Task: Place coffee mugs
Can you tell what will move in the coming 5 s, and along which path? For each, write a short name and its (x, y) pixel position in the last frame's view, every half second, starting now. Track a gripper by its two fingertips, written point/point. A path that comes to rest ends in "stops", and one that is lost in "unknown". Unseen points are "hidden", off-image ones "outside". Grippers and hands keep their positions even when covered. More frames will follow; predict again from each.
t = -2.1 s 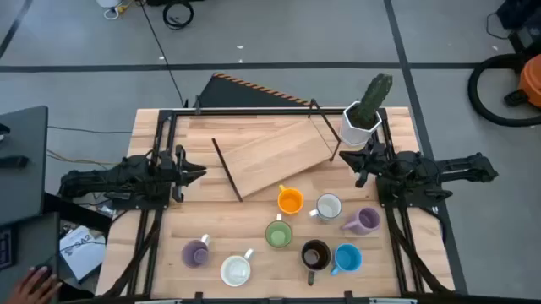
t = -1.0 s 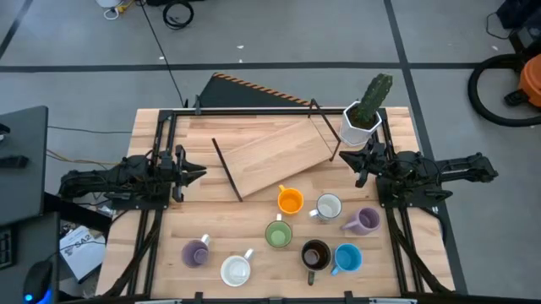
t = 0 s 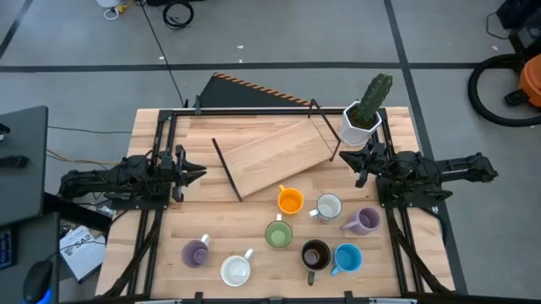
orange mug: (290, 200) (290, 200) (290, 200) (290, 200) (290, 200) (290, 200) (290, 200) (290, 200) (292, 196) (295, 161) (299, 138)
robot's left gripper: (206, 168)/(206, 172) (206, 168)/(206, 172) (204, 165)/(203, 169) (197, 158)/(197, 162) (200, 160)/(200, 164) (199, 149)/(200, 152) stops
robot's right gripper: (339, 153)/(339, 152) (339, 153)/(339, 152) (339, 151)/(340, 151) (334, 159)/(335, 159) (309, 172)/(309, 172) (293, 195)/(293, 187) (295, 214)/(293, 206) (297, 214)/(295, 207) (297, 209)/(297, 209) (301, 176)/(301, 176) (304, 139)/(304, 138)

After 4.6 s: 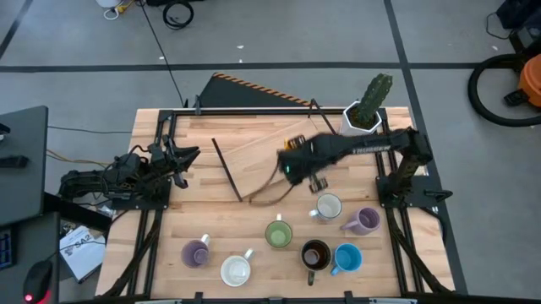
orange mug: (296, 152) (300, 135) (303, 121) stops
light grey mug: (327, 208) (327, 208) (327, 208) (327, 208) (327, 208) (327, 208) (327, 208) (328, 207) (329, 204) (334, 194) (334, 191)
robot's right gripper: (301, 167)/(301, 166) (304, 135)/(304, 135) (307, 128)/(307, 128) (308, 127)/(307, 123) (309, 125)/(308, 121) (300, 155)/(300, 150) (312, 192)/(315, 183) (316, 208)/(324, 199) (313, 212)/(320, 203) (328, 206)/(329, 196) (323, 200)/(328, 193)

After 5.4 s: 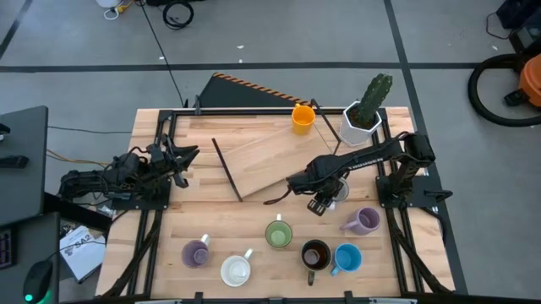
light grey mug: (336, 192) (334, 188) (326, 169) (321, 150) (319, 144) stops
robot's right gripper: (329, 202)/(333, 196) (332, 197)/(332, 197) (326, 177)/(326, 175) (324, 157)/(324, 156) (323, 151)/(323, 149) (321, 147)/(320, 142) (313, 137)/(311, 130) (311, 130)/(305, 118) (310, 132)/(305, 125) (309, 135)/(306, 130) (311, 137)/(307, 129)

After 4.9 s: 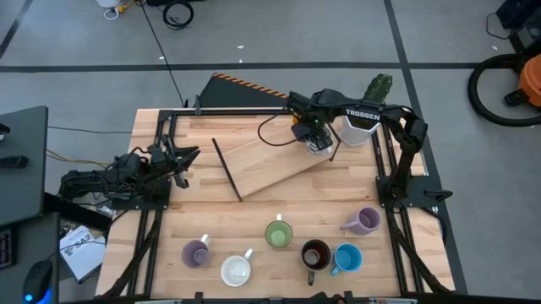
green mug: (278, 233) (278, 233) (278, 233) (278, 233) (278, 233) (278, 233) (280, 229) (288, 210) (284, 176) (281, 147) (283, 137)
robot's right gripper: (311, 137)/(307, 130) (307, 136)/(303, 125) (282, 189)/(280, 176) (278, 229)/(278, 216) (278, 250)/(277, 236) (280, 256)/(279, 243) (280, 246)/(280, 240) (293, 228)/(293, 227) (292, 189)/(292, 189) (287, 156)/(287, 156) (288, 147)/(288, 147)

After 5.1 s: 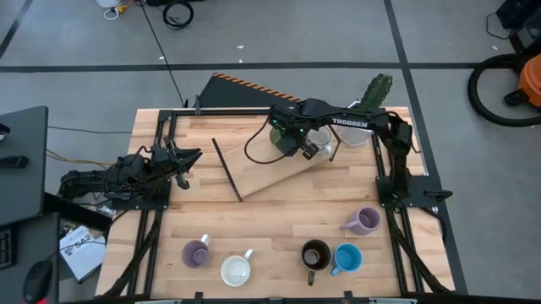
dark grey mug: (315, 257) (315, 257) (315, 257) (315, 257) (315, 257) (315, 257) (315, 257) (315, 257) (315, 257) (314, 254) (310, 234)
robot's right gripper: (288, 146)/(288, 146) (287, 143)/(286, 142) (290, 138)/(288, 136) (290, 139)/(287, 134) (284, 138)/(281, 132) (274, 157)/(275, 150) (296, 214)/(296, 207) (306, 241)/(305, 234) (316, 246)/(315, 238) (320, 244)/(320, 242) (308, 223)/(308, 222)

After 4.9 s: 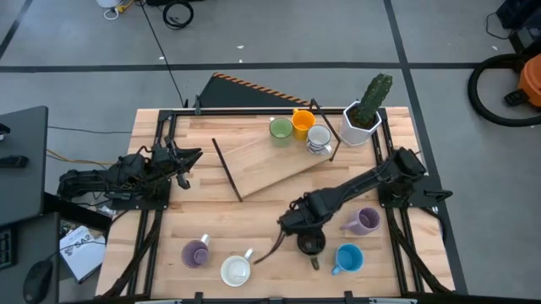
dark grey mug: (311, 243) (303, 195) (300, 164) (298, 156) (296, 154) stops
robot's right gripper: (310, 228)/(310, 227) (301, 182)/(301, 181) (297, 152)/(296, 151) (295, 142)/(294, 141) (296, 141)/(295, 137) (295, 136)/(295, 131) (291, 143)/(290, 138) (287, 136)/(285, 125) (286, 140)/(283, 131) (287, 146)/(284, 138) (289, 147)/(286, 139)

